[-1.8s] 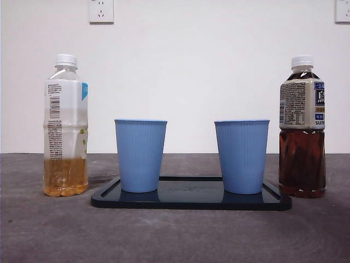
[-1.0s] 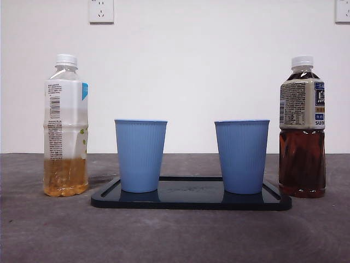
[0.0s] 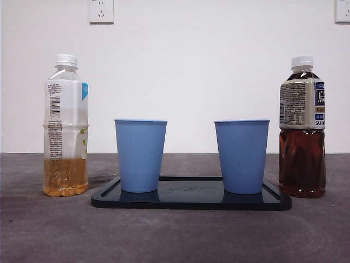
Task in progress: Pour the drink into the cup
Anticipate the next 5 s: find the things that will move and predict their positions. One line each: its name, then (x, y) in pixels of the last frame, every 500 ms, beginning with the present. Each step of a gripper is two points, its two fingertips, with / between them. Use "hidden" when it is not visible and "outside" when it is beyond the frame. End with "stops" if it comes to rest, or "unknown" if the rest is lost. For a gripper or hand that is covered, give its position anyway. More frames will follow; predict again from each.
dark tea bottle: (302, 129) (302, 129) (302, 129) (302, 129) (302, 129) (303, 129) (321, 96) (334, 64) (330, 67) (326, 78) (318, 64)
right gripper: outside outside (305, 103)/(349, 124) (283, 137)/(332, 149) (277, 142)/(325, 152) (276, 146)/(319, 153) (305, 116)/(338, 112) (333, 87)/(349, 74) (344, 86)/(349, 71) (348, 92)/(349, 76) (333, 81)/(345, 67)

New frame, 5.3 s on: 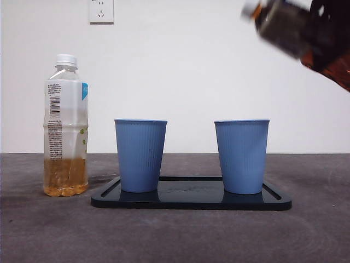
dark tea bottle: (307, 48) (317, 63) (301, 126) (302, 129) (305, 130) stops
white-labelled bottle of amber drink: (66, 128) (66, 128) (66, 128) (66, 128) (66, 128) (66, 128) (66, 128) (66, 128) (65, 128) (60, 127) (50, 116)
left gripper: outside outside outside outside outside (54, 95)/(6, 119) (80, 137)/(32, 147) (89, 148)/(44, 156) (89, 151)/(48, 156) (80, 151)/(45, 153) (64, 142)/(30, 139)
right gripper: (314, 69)/(340, 57) (294, 89)/(332, 87) (280, 144)/(318, 145) (278, 147)/(318, 148) (284, 133)/(327, 137) (307, 66)/(348, 82) (318, 14)/(349, 41) (319, 7)/(349, 35) (320, 7)/(349, 36) (320, 9)/(349, 37) (320, 10)/(349, 39)

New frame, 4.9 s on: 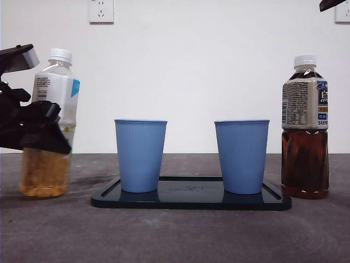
white-labelled bottle of amber drink: (52, 125) (44, 93) (38, 66) (36, 68) (42, 85) (44, 95) (46, 97) (49, 95) (51, 94) (62, 90) (70, 69)
left gripper: (70, 152)/(34, 151) (50, 119)/(19, 109) (30, 93)/(5, 81) (21, 93)/(2, 82) (22, 108)/(5, 96) (24, 116)/(8, 103) (25, 117)/(10, 104) (29, 116)/(13, 103) (32, 116)/(15, 103) (43, 113)/(29, 102) (74, 93)/(48, 89)
right gripper: (320, 9)/(349, 38) (321, 12)/(349, 41) (322, 19)/(349, 47) (325, 27)/(349, 55) (326, 31)/(349, 59) (327, 33)/(349, 61) (327, 34)/(349, 62) (328, 36)/(349, 65) (320, 27)/(349, 61) (312, 9)/(340, 50) (311, 8)/(339, 50)

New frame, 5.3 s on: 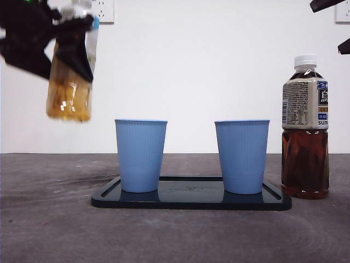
white-labelled bottle of amber drink: (74, 56) (67, 97) (70, 123) (71, 128) stops
left gripper: (91, 81)/(57, 81) (89, 120)/(54, 124) (91, 145)/(56, 149) (91, 150)/(56, 153) (90, 146)/(46, 150) (41, 111)/(9, 124) outside outside outside outside outside
right gripper: (312, 9)/(339, 51) (312, 10)/(339, 51) (312, 10)/(339, 52) (313, 13)/(341, 52) (313, 13)/(341, 52) (318, 24)/(348, 58) (336, 53)/(349, 83) (344, 67)/(349, 94) stops

